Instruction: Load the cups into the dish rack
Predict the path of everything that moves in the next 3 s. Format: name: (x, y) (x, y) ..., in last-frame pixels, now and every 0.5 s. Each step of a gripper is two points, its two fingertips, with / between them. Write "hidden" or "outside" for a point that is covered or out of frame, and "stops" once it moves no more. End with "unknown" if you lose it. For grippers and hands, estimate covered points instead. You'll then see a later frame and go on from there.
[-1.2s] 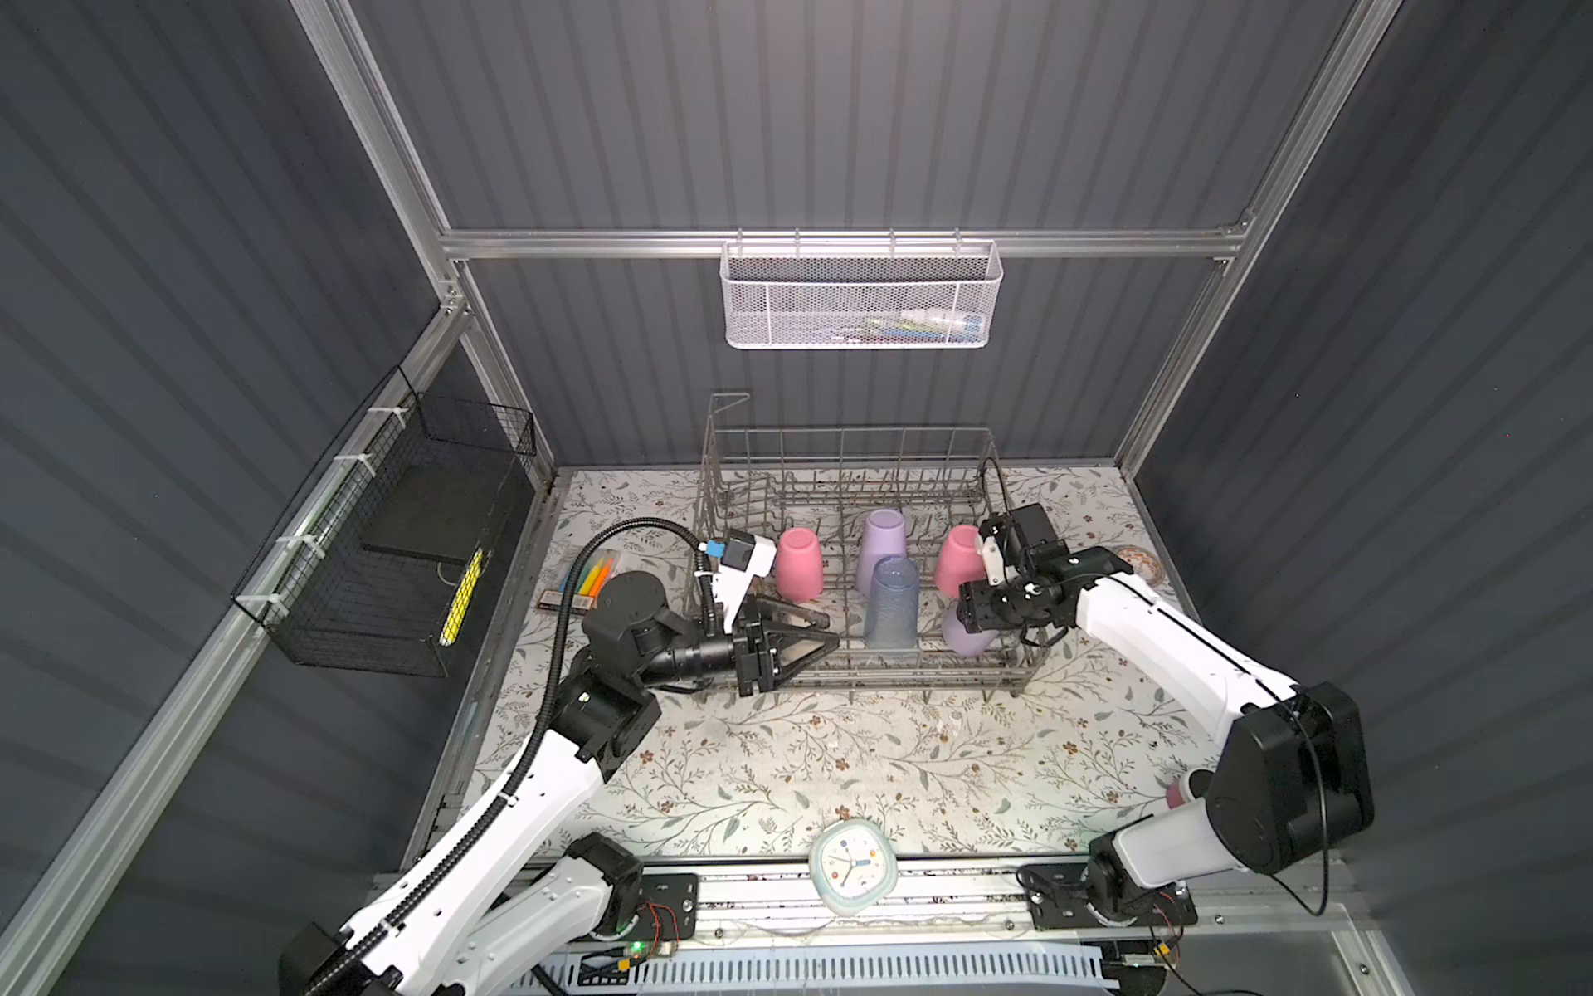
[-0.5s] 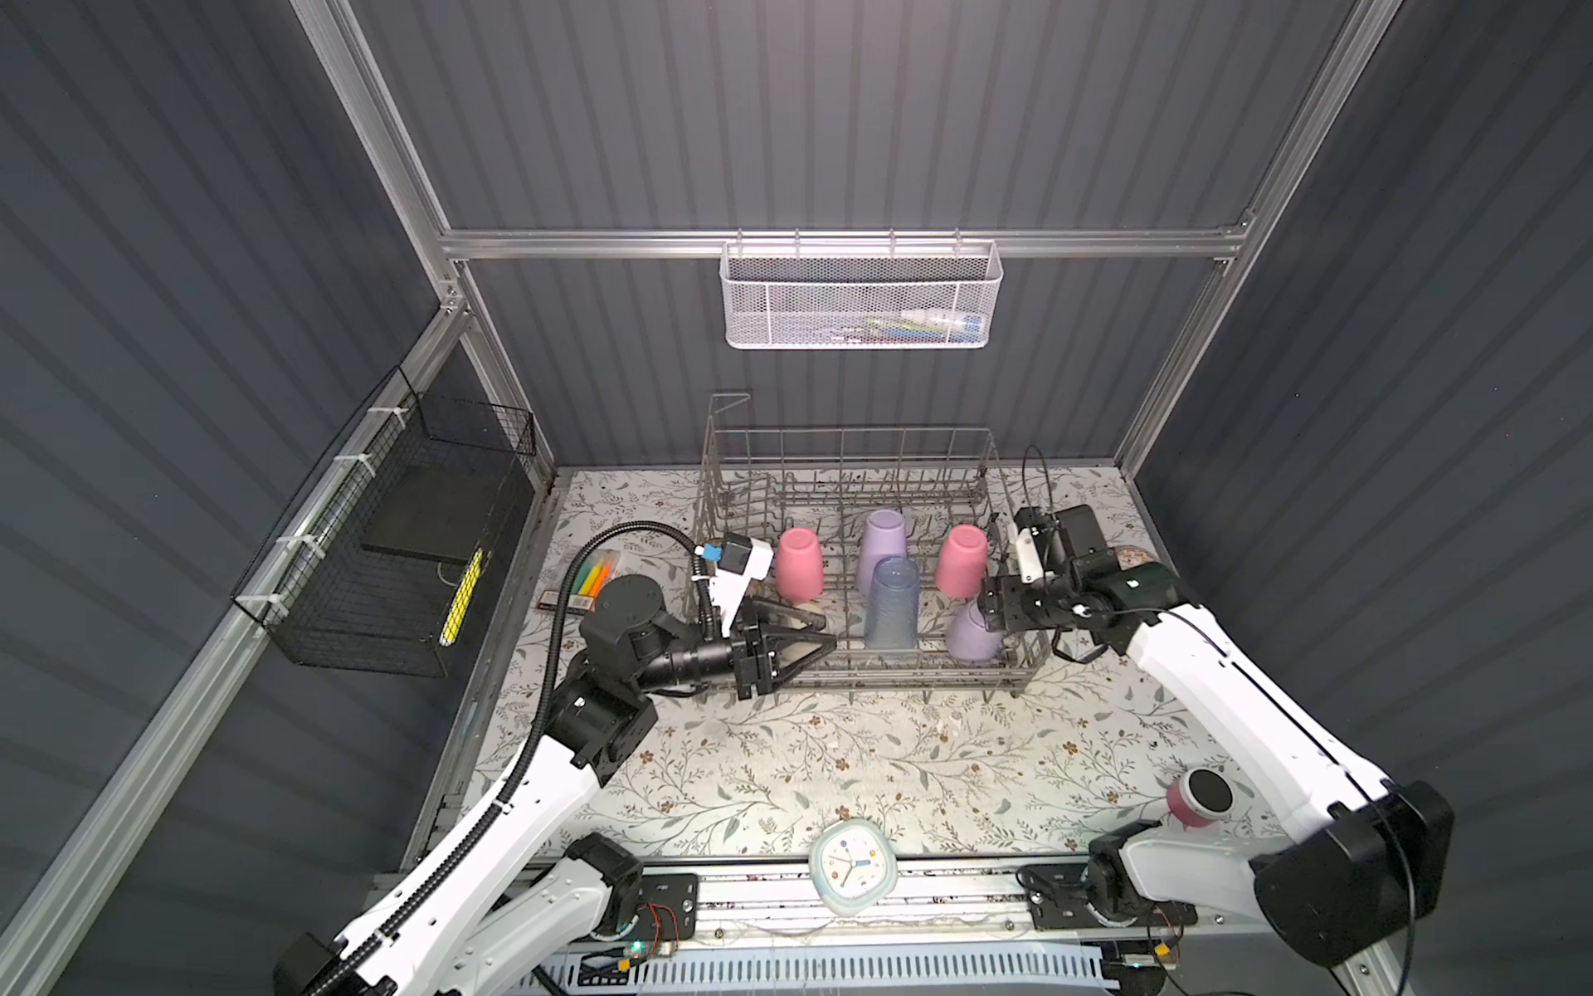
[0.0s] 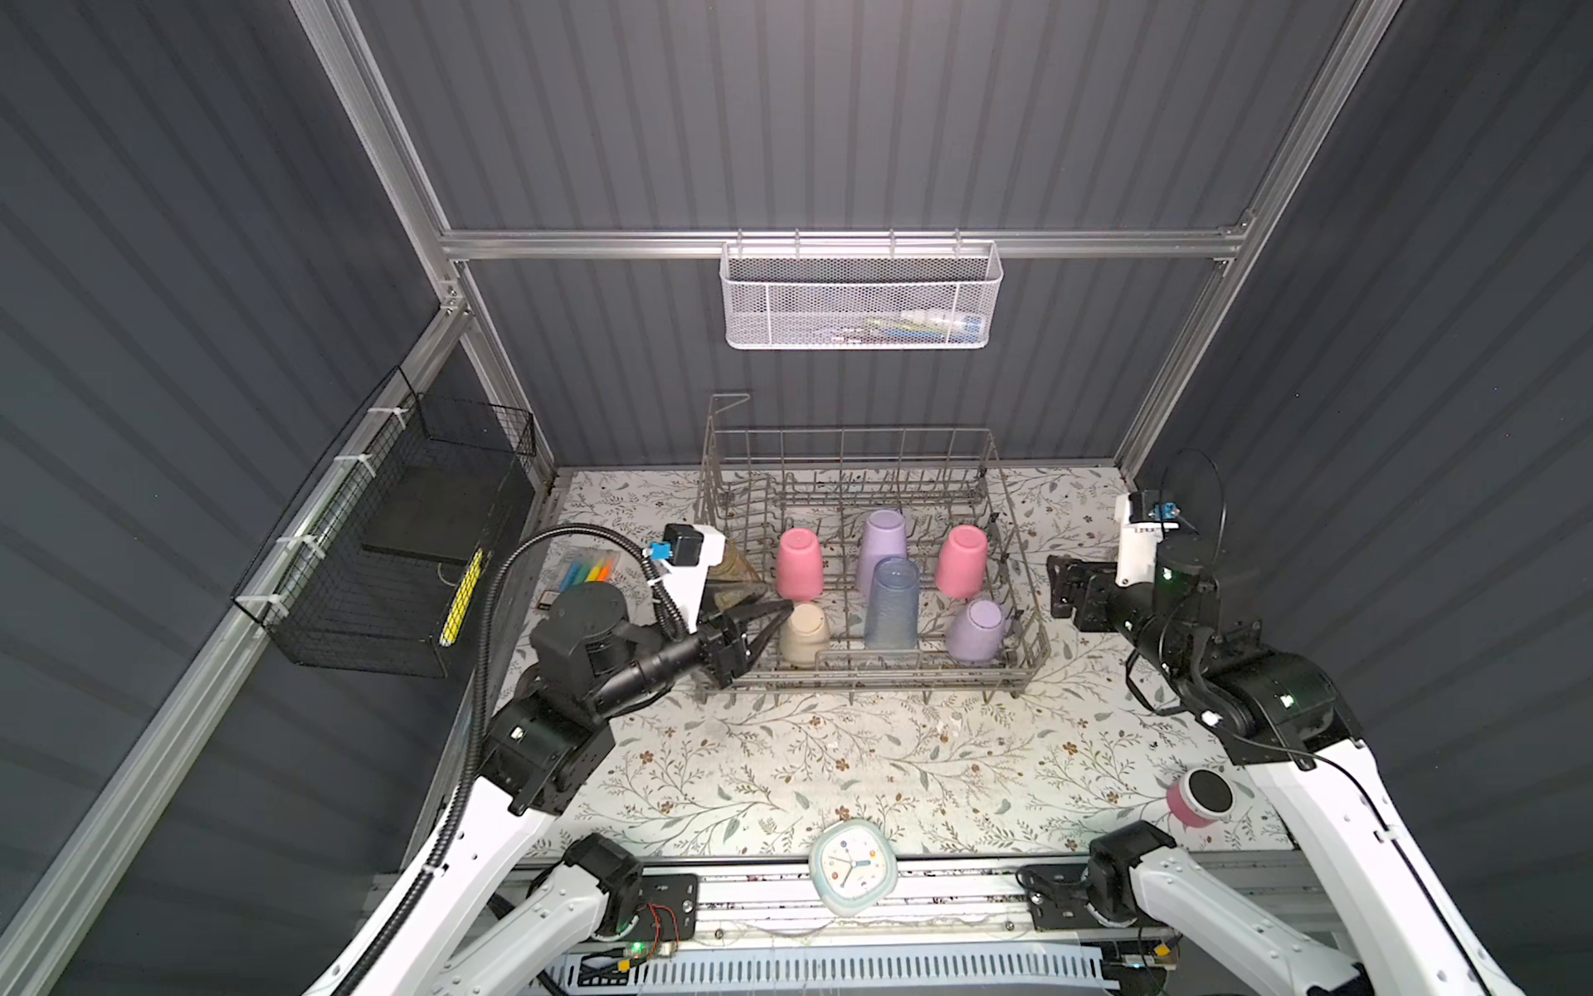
robot's left gripper: (768, 586)/(791, 604) (684, 542)/(719, 549) (559, 518)/(591, 505) (568, 561)/(604, 548) (585, 610)/(623, 598) (609, 612)/(652, 605) (622, 617)/(674, 612)
robot's right gripper: (1048, 559)/(1116, 559) (1047, 568)/(1115, 571) (1043, 578)/(1109, 581) (1038, 581)/(1101, 588) (1038, 574)/(1099, 585) (1058, 583)/(1118, 599) (1062, 594)/(1121, 608)

